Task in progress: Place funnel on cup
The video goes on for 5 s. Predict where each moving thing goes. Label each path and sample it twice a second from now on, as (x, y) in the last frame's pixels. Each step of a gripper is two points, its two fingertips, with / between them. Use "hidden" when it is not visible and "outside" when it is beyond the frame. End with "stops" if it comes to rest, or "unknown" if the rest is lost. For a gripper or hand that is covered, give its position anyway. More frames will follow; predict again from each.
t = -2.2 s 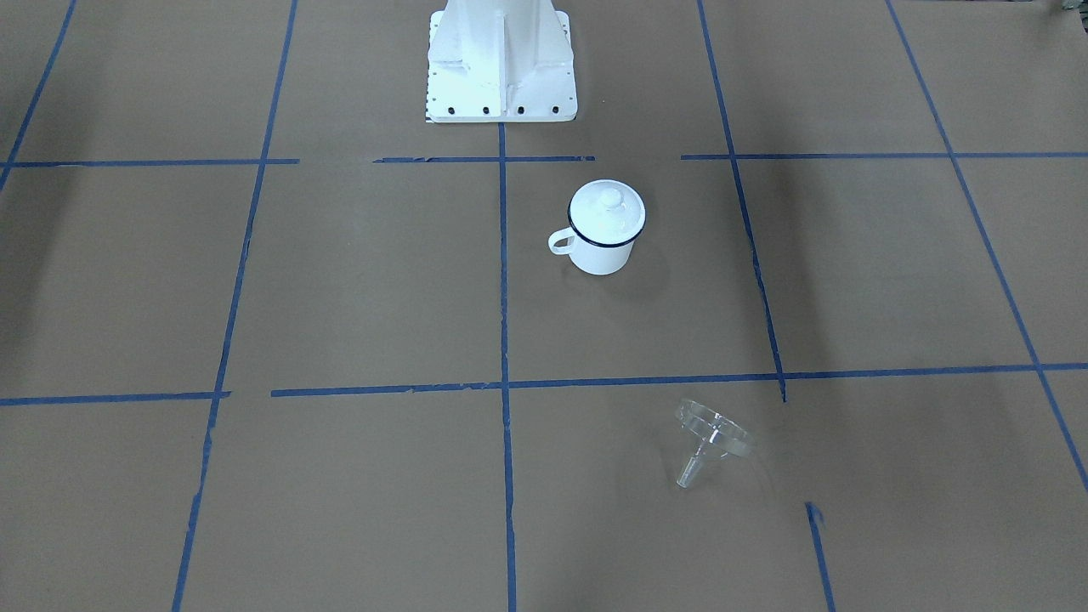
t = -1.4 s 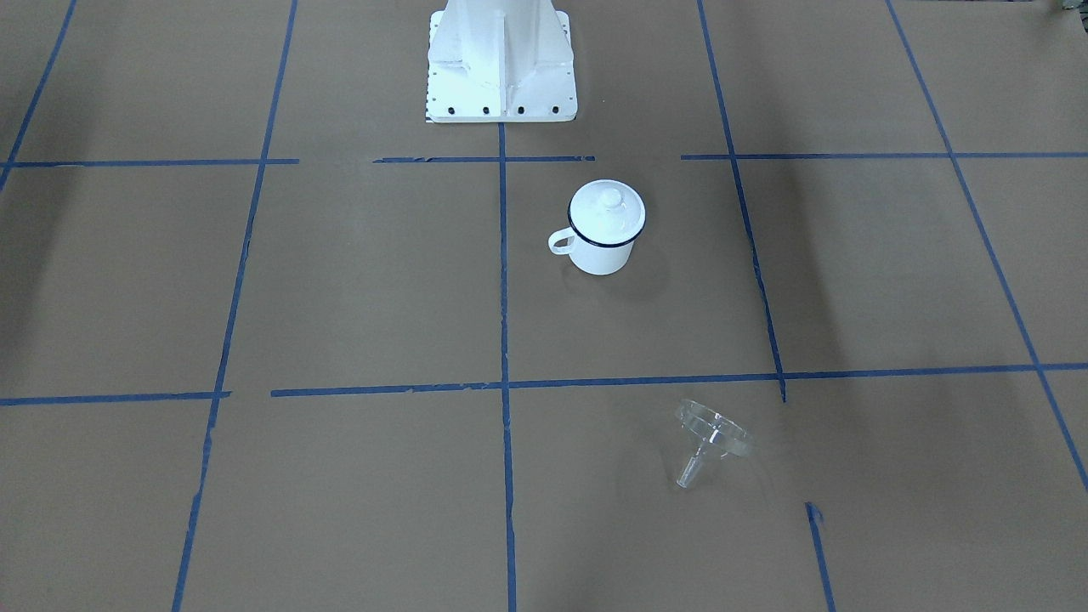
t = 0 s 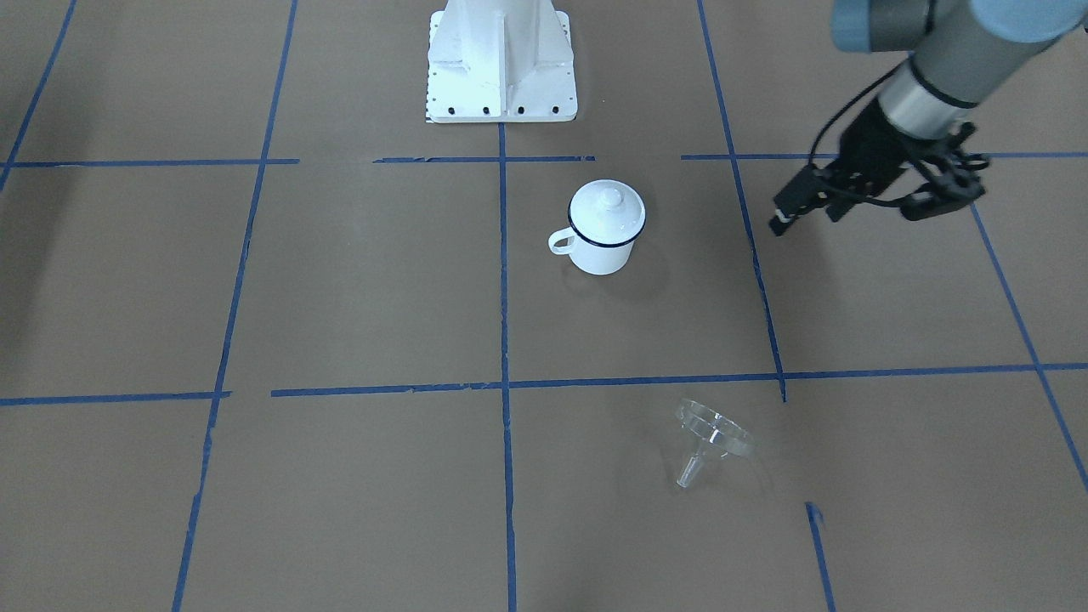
white round lid with knob: (607, 209) (607, 209) (607, 209) (607, 209) (607, 209) (607, 209) (610, 208) (636, 203) (663, 211) (690, 229) (717, 247)
robot's left gripper: (829, 220)/(777, 232) (674, 185)/(621, 206) (636, 179)/(587, 202) (635, 186)/(589, 208) (636, 196)/(594, 217) (623, 203)/(601, 214) (622, 202)/(603, 211) (640, 187)/(621, 196) (710, 197)/(690, 206) (748, 219)/(729, 226) (750, 246)/(732, 253)

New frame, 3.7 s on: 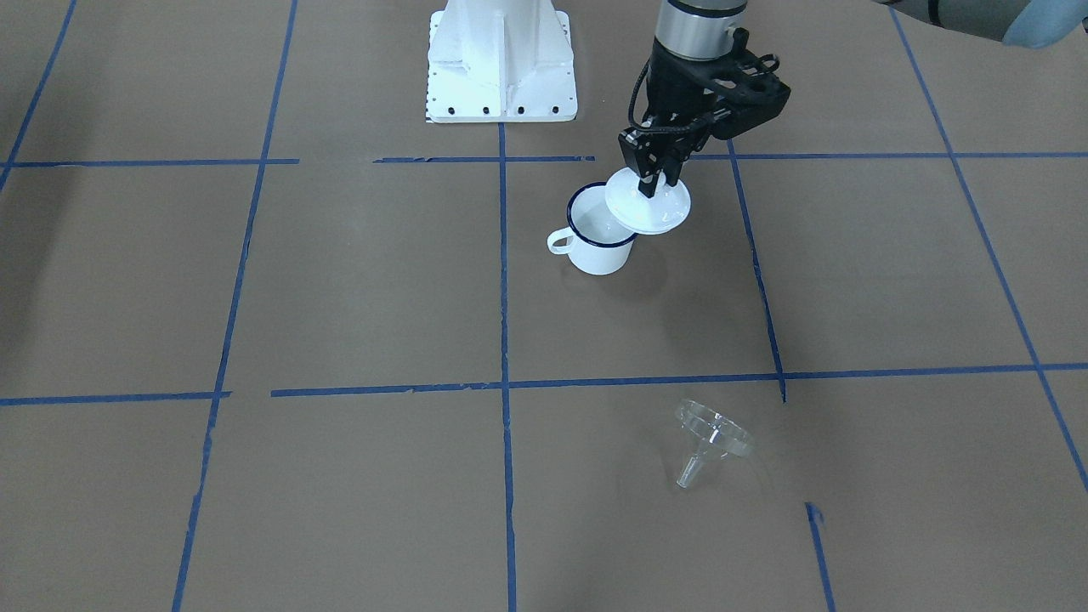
white round lid with knob: (648, 201) (675, 219) (701, 237) (728, 255) stops
robot's left gripper: (666, 187)/(647, 197) (736, 206)/(715, 214) (748, 233)/(730, 239) (749, 251)/(732, 258) (747, 250)/(727, 258) (771, 235)/(724, 256) (789, 273)/(747, 306) (782, 320)/(750, 364) (766, 384)/(745, 429) (779, 405)/(772, 443) (759, 410)/(761, 442)

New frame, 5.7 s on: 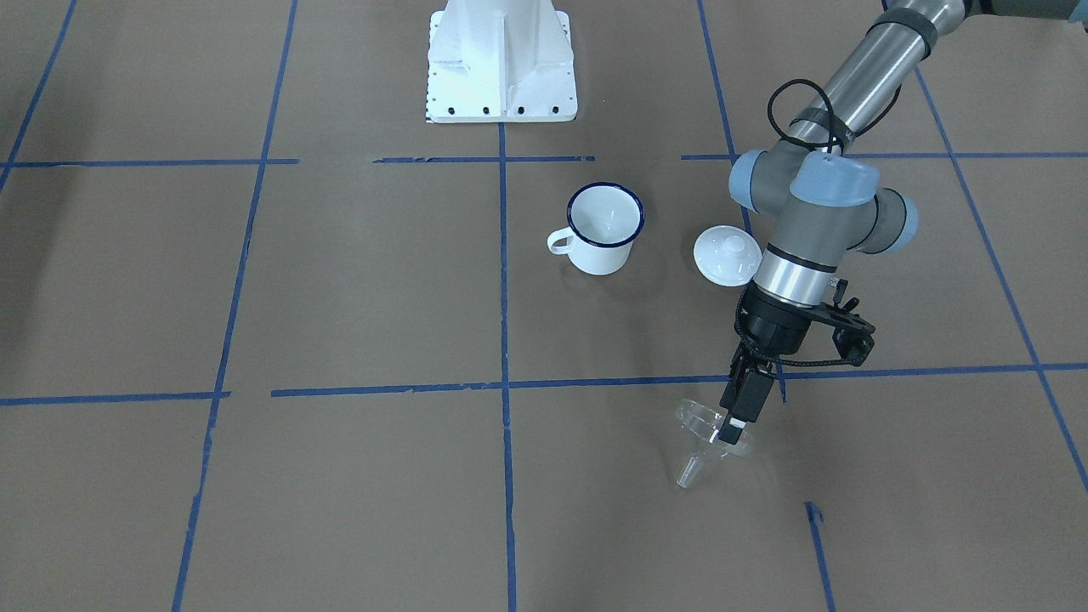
clear funnel: (711, 439) (712, 440) (714, 442) (715, 441) (711, 429) (684, 290) (650, 209) (629, 186) (623, 197) (617, 204) (614, 205)
robot's left gripper: (727, 412)/(725, 442) (727, 426)/(725, 454) (727, 445)/(726, 467) (724, 465)/(724, 467) (718, 442)/(718, 444) (690, 311)/(689, 312) (624, 215)/(622, 217) (605, 198)/(604, 200) (604, 217)/(603, 219) (600, 226)/(599, 228) (595, 226)/(594, 228)

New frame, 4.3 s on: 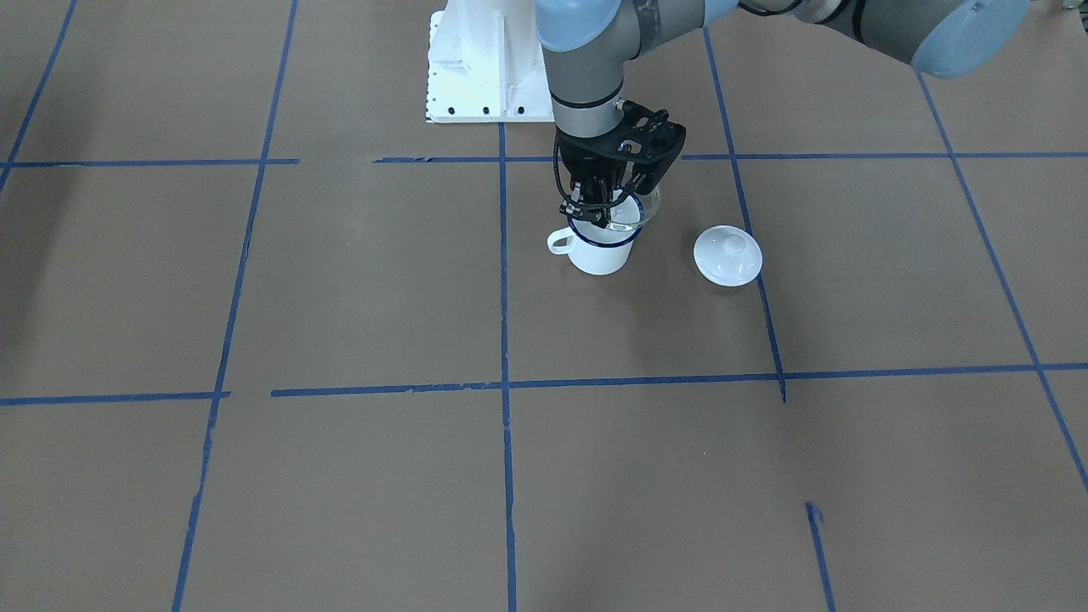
robot's left gripper: (601, 225)/(600, 227) (597, 226)/(595, 228) (598, 222)/(591, 232) (606, 209)/(579, 241) (683, 209)/(643, 235) (866, 232)/(806, 250) outside/(1020, 269) outside outside outside outside

